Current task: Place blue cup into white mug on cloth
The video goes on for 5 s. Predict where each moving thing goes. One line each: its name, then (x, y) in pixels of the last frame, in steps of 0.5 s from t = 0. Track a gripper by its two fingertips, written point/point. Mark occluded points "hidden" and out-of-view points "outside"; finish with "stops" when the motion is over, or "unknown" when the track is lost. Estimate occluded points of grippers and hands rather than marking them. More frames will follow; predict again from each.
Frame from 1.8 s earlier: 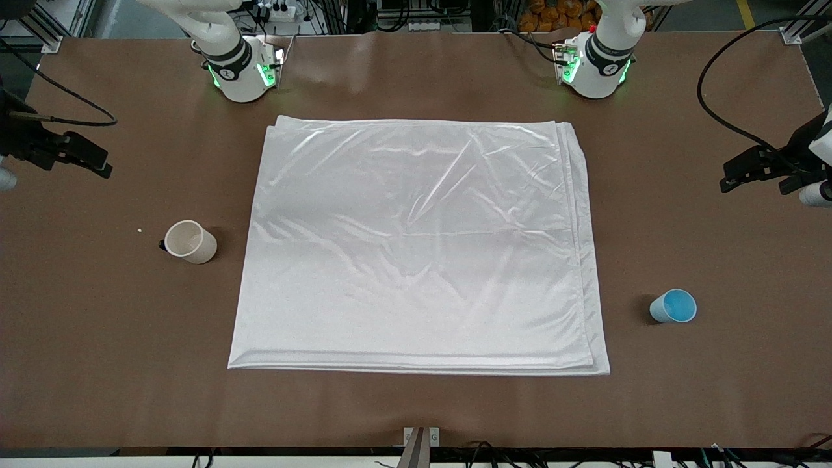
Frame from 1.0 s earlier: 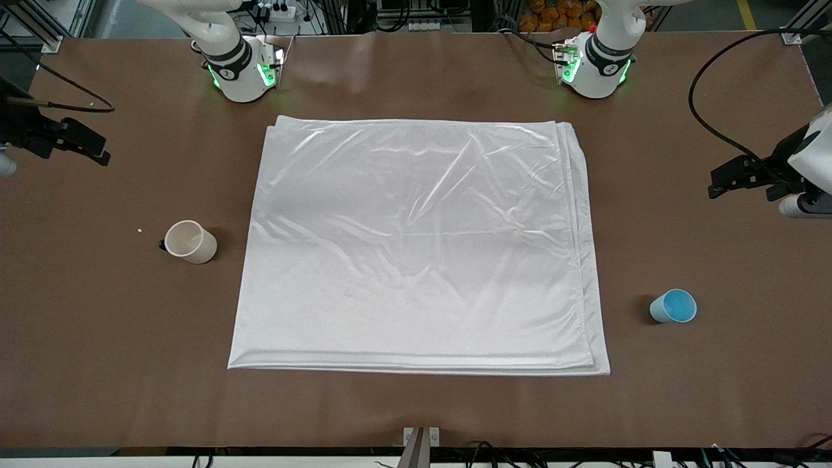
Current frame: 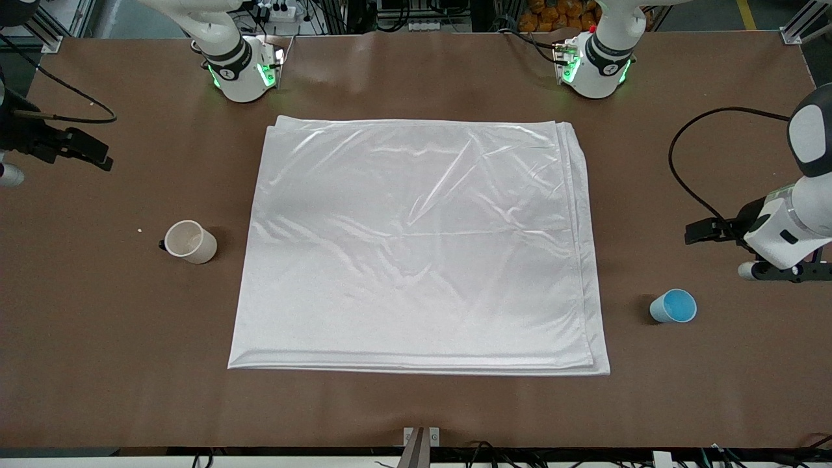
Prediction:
robot's left gripper: (688, 241)/(735, 241) (686, 269)/(720, 268) (690, 281)/(707, 281) (687, 289)/(704, 289) (690, 296)/(707, 296) (691, 300)/(724, 300) (687, 307)/(728, 307) (681, 309)/(721, 309) (677, 308)/(716, 309) (682, 309)/(696, 310) (687, 311)/(688, 311)
robot's right gripper: (57, 159)/(109, 165) (57, 166)/(107, 172) (61, 170)/(110, 175) (66, 179)/(116, 180) (87, 196)/(135, 189) (105, 213)/(150, 201) (106, 225)/(146, 207) (110, 240)/(142, 212) (122, 256)/(143, 223) (137, 262)/(149, 227) (146, 263)/(153, 230)

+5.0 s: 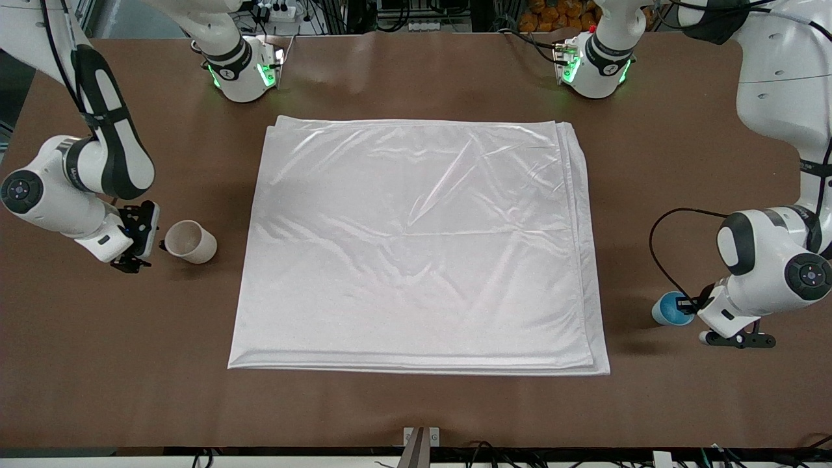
white mug: (190, 242) (190, 242) (189, 243) (186, 246) (191, 247) (263, 233) (331, 222) (375, 221) (403, 223) stops
blue cup: (675, 309) (682, 313) (688, 311) (693, 307) (682, 306) (665, 302) (644, 298) (608, 291) (578, 286) (552, 280) (534, 273)
robot's left gripper: (687, 311)/(688, 311) (696, 315)/(697, 315) (706, 316)/(708, 316) (708, 309)/(710, 309) (697, 307)/(699, 307) (675, 305)/(677, 305) (660, 298)/(662, 298) (619, 291)/(620, 291) (590, 286)/(592, 285) (564, 278)/(565, 277) (544, 270)/(545, 270)
robot's right gripper: (146, 263)/(153, 230) (160, 258)/(165, 226) (163, 254)/(167, 234) (161, 249)/(163, 242) (166, 252)/(168, 245) (236, 242)/(238, 235) (305, 224)/(307, 217) (348, 225)/(350, 219) (375, 226)/(377, 219) stops

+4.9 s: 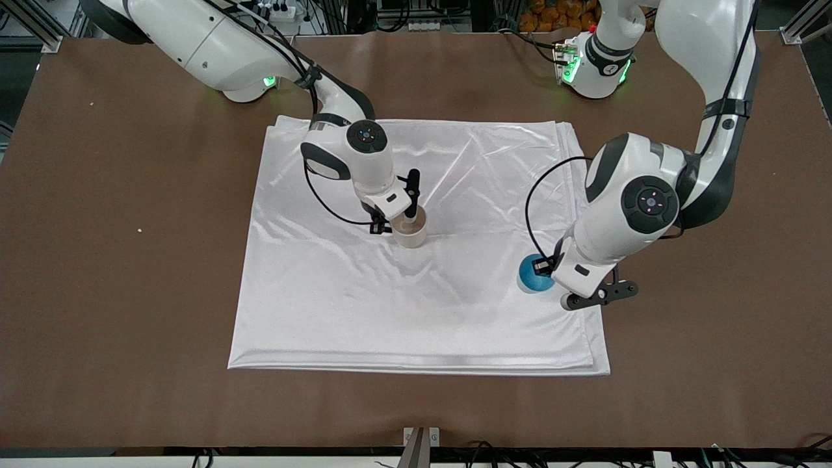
blue cup: (537, 274) (521, 268) (496, 256) (459, 236) (433, 222) (415, 212) (410, 217) (408, 222) stops
robot's left gripper: (549, 272)/(550, 272) (536, 267)/(537, 266) (510, 255)/(511, 255) (474, 234)/(475, 234) (447, 215)/(448, 214) (431, 207)/(432, 207) (419, 214)/(421, 213) (419, 216)/(420, 216) (421, 218)/(422, 218) (410, 222)/(432, 219) (445, 261)/(481, 250)
robot's right gripper: (380, 229)/(381, 222) (378, 238)/(381, 214) (357, 245)/(369, 214) (315, 220)/(337, 190) (255, 192)/(292, 165) (173, 171)/(222, 150) (119, 161)/(172, 145) (93, 158)/(144, 145) (70, 157)/(121, 148) (64, 171)/(116, 163) (50, 184)/(103, 179)

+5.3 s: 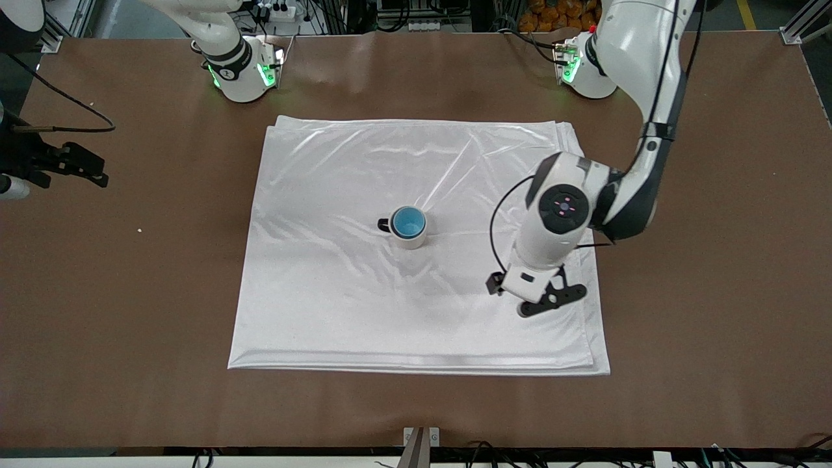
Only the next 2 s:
robot's left gripper: (499, 291)/(536, 279) (596, 318)/(636, 309) (676, 292)/(720, 288) (704, 227)/(753, 223) (716, 207)/(768, 203)

